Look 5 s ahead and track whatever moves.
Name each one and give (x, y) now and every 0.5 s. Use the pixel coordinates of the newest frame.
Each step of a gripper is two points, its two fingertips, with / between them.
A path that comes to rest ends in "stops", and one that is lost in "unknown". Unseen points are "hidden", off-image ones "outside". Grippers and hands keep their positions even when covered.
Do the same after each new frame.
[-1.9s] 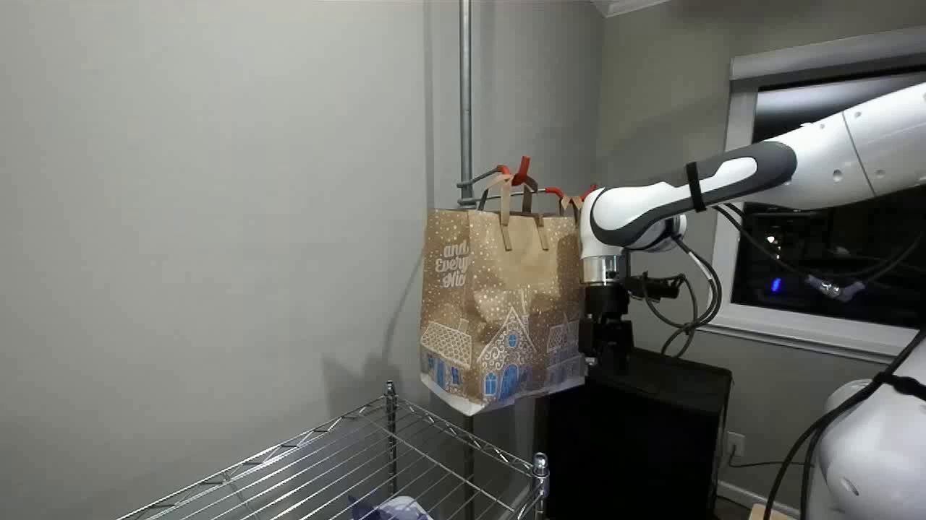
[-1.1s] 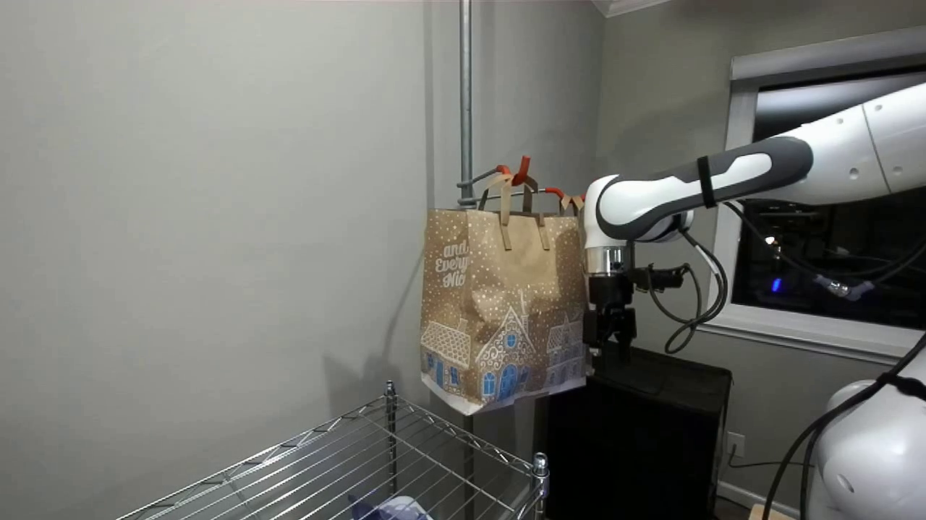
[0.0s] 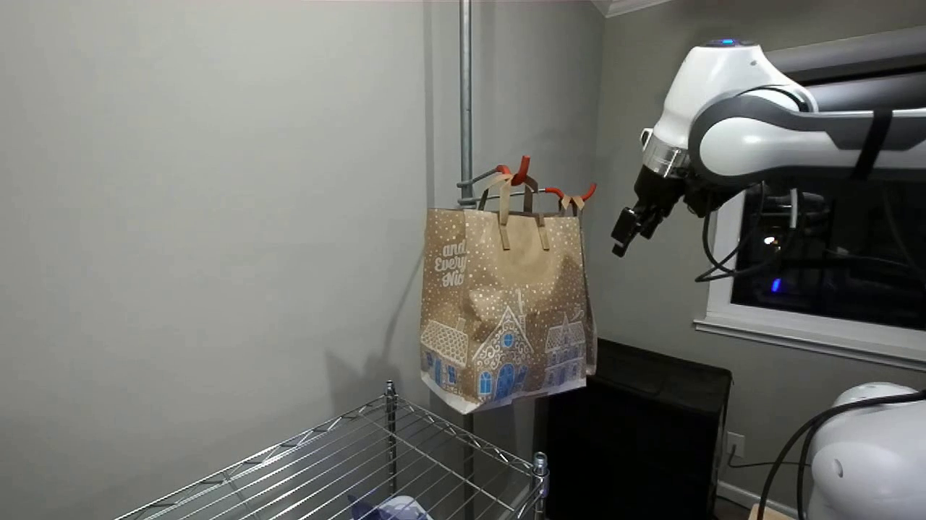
gripper: (645, 238)/(619, 255) (635, 186)/(608, 201) (611, 175)/(591, 193) (613, 174)/(592, 192) (592, 157)/(574, 173) (583, 161)/(571, 178) (589, 167)/(577, 185) stops

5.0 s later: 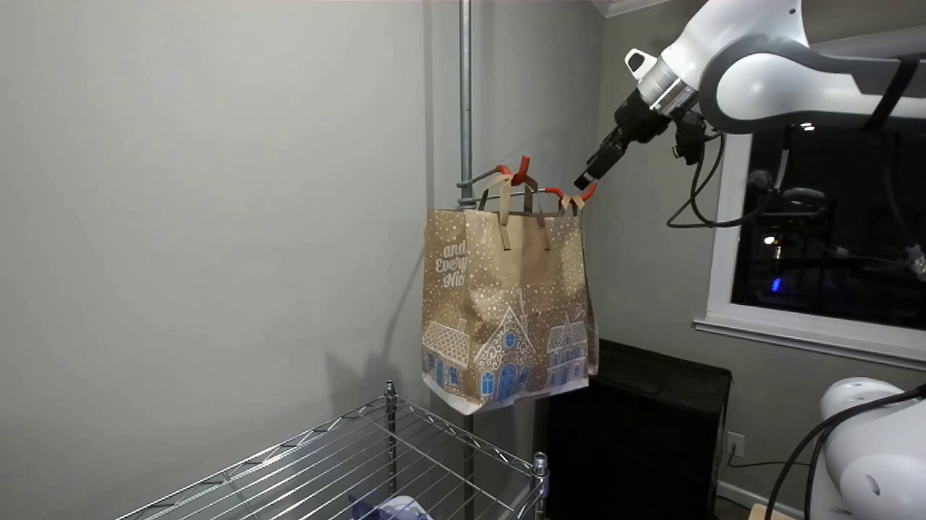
gripper: (591, 167)/(578, 186) (590, 164)/(577, 183) (566, 150)/(560, 172) (551, 148)/(554, 171) (548, 155)/(555, 180) (553, 165)/(560, 190) (548, 170)/(552, 192) (547, 170)/(555, 189) (536, 180)/(545, 198) (523, 181)/(531, 199) (514, 180)/(520, 199)

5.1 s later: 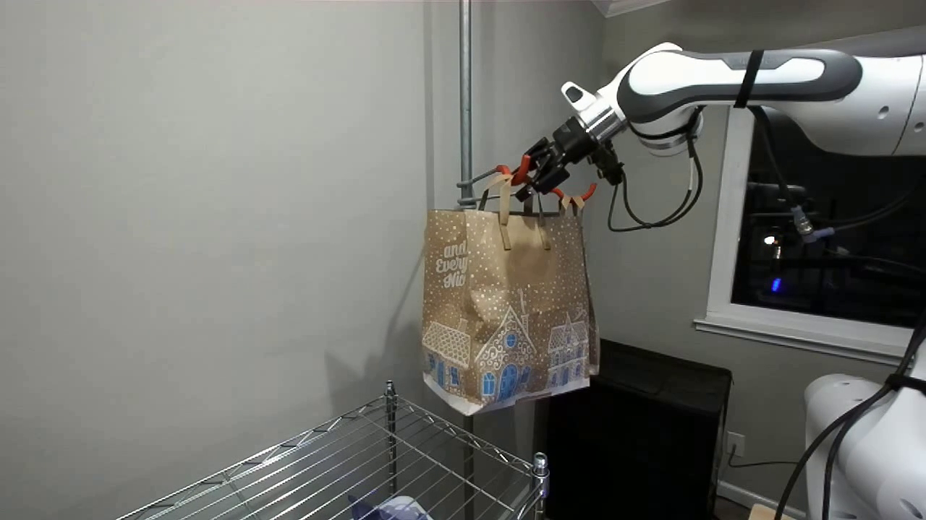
large brown paper bag with house print: (503, 306) (505, 306) (514, 293) (529, 279) (546, 264) (552, 254) (541, 257) (522, 263) (504, 269) (461, 282) (434, 303)
gripper: (512, 181)/(518, 199) (508, 188)/(511, 196) (517, 189)/(518, 190) (533, 165)/(533, 166) (527, 149)/(527, 150) (525, 136)/(525, 137) (524, 139)/(524, 140) (515, 126)/(516, 127) (484, 129)/(484, 129) (449, 149)/(448, 150) (431, 169)/(430, 170)

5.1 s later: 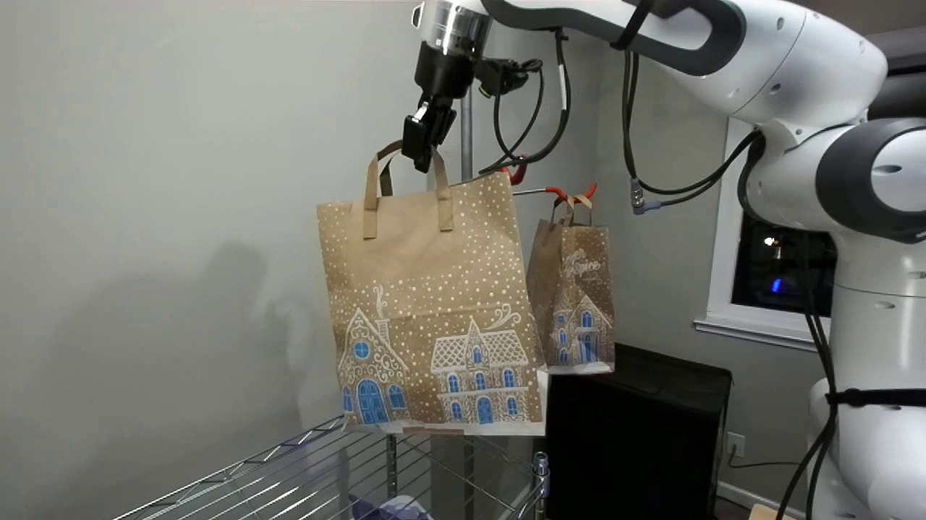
large brown paper bag with house print: (431, 309) (365, 358) (377, 365) (393, 371) (412, 376) (428, 383) (412, 399) stops
gripper: (421, 171)/(420, 172) (381, 193)/(380, 194) (384, 215)/(383, 216) (388, 209)/(380, 220) (442, 174)/(430, 193) (451, 158)/(439, 171) (423, 167)/(422, 182) (442, 155)/(449, 174) (516, 132)/(533, 148) (519, 183)/(524, 209) (512, 232)/(514, 263)

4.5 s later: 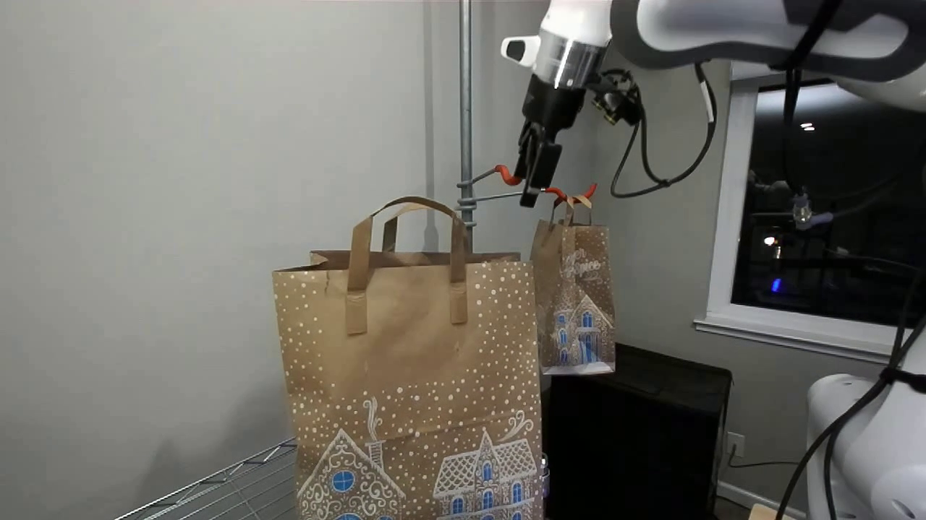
large brown paper bag with house print: (412, 399) (412, 399) (412, 399) (411, 400) (409, 400) (395, 408) (381, 415) (359, 424) (327, 437) (310, 445) (298, 451)
gripper: (521, 178)/(526, 204) (511, 230)/(513, 261) (518, 253)/(522, 285) (517, 256)/(521, 289) (489, 311)/(495, 346) (469, 359)/(476, 397) (437, 390)/(445, 432) (417, 396)/(423, 438) (392, 399)/(393, 441) (375, 411)/(376, 455) (393, 428)/(398, 472)

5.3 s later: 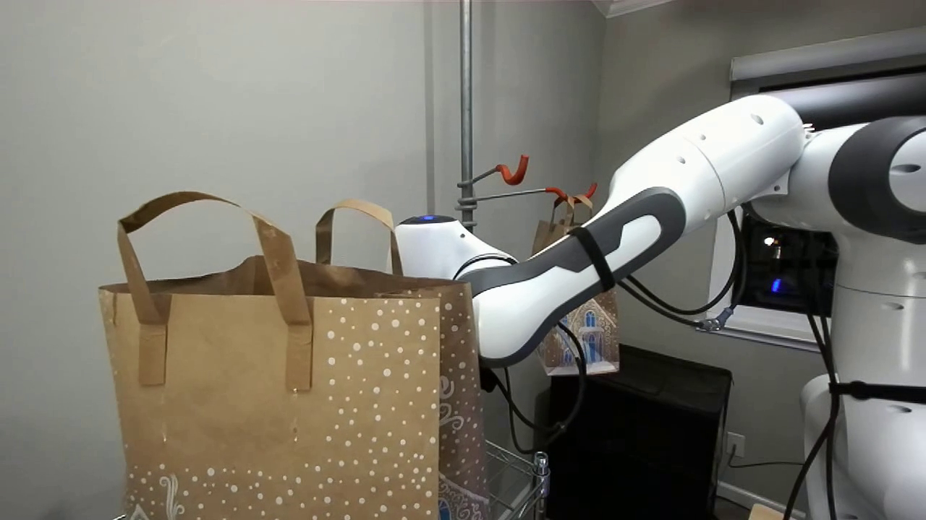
large brown paper bag with house print: (295, 451) (287, 459) (281, 464) stops
gripper: (396, 442)/(402, 488) (403, 479)/outside (402, 487)/outside (397, 487)/outside (438, 452)/(456, 502) (530, 427)/(543, 470) (569, 336)/(565, 359) (630, 302)/(617, 314) (645, 272)/(628, 279) (648, 232)/(627, 237) (631, 208)/(608, 208)

